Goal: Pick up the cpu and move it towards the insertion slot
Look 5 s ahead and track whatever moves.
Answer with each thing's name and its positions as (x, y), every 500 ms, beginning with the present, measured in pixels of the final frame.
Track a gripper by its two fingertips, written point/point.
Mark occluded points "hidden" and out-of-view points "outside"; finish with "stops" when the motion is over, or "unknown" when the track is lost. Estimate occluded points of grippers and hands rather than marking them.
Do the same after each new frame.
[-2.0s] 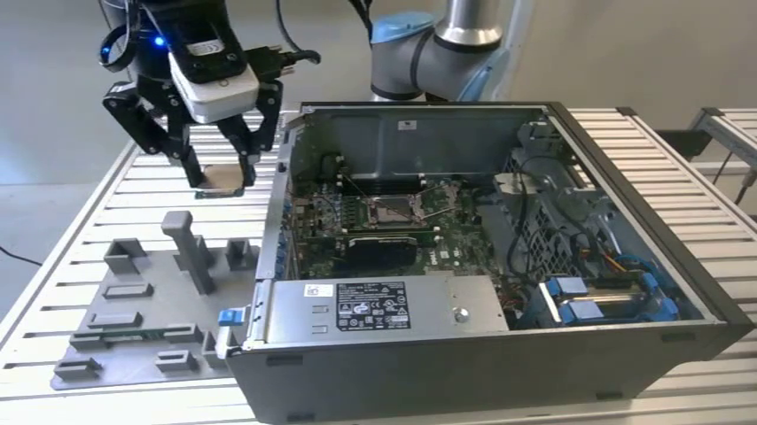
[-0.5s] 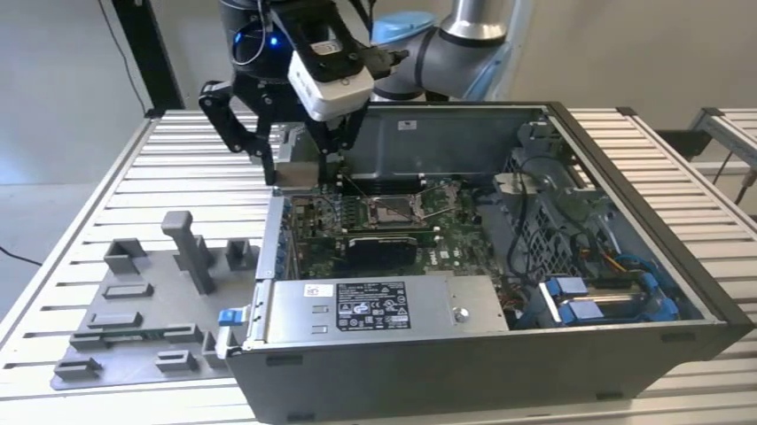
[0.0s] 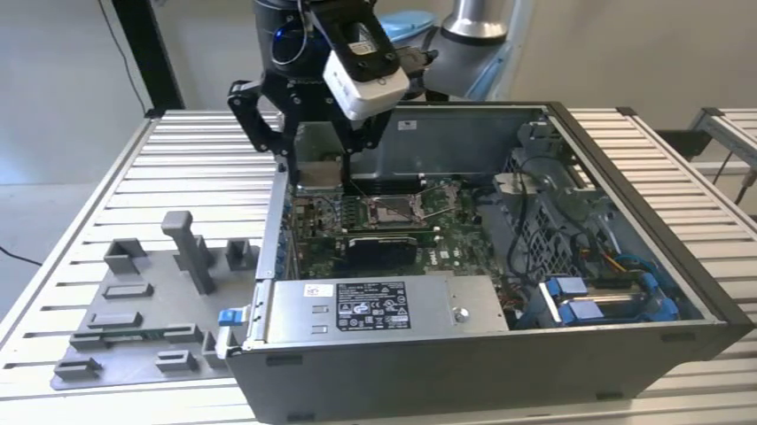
square metallic CPU: (319, 177) (342, 176) (365, 175) (388, 175) (393, 173) (398, 171) (403, 170) (408, 168) (408, 162) (406, 156) (406, 154)
black two-finger gripper: (295, 183)/(345, 182) (317, 183)/(368, 182) (339, 183)/(391, 182) (363, 182)/(414, 182) (368, 180)/(419, 180) (374, 178)/(423, 178) (379, 176)/(428, 176) (385, 174)/(432, 174) (384, 168)/(432, 167) (383, 162)/(430, 161) (383, 160)/(429, 159)

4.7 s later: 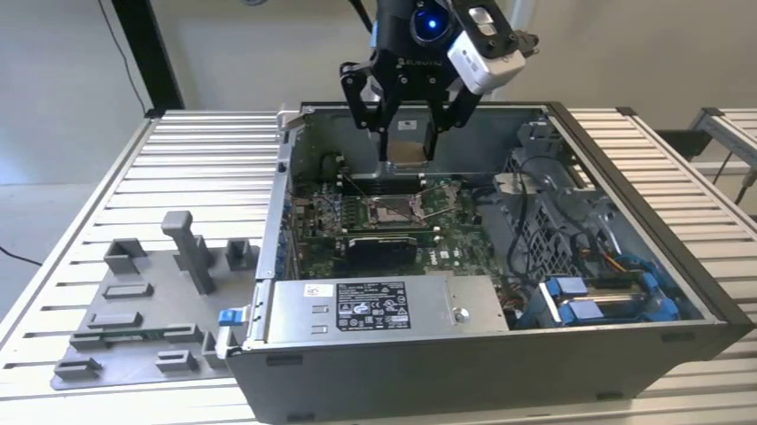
square metallic CPU: (406, 155) (406, 154) (405, 151) (405, 146) (403, 139) (405, 133) (407, 127) (408, 119) (407, 113) (407, 107) (406, 104)
black two-finger gripper: (383, 161)/(429, 159) (382, 159)/(429, 159) (382, 156)/(428, 156) (381, 151)/(427, 152) (381, 144)/(426, 145) (383, 137)/(427, 138) (385, 130)/(427, 131) (387, 123)/(428, 124) (387, 117)/(428, 118) (387, 111)/(427, 112) (387, 107)/(426, 108)

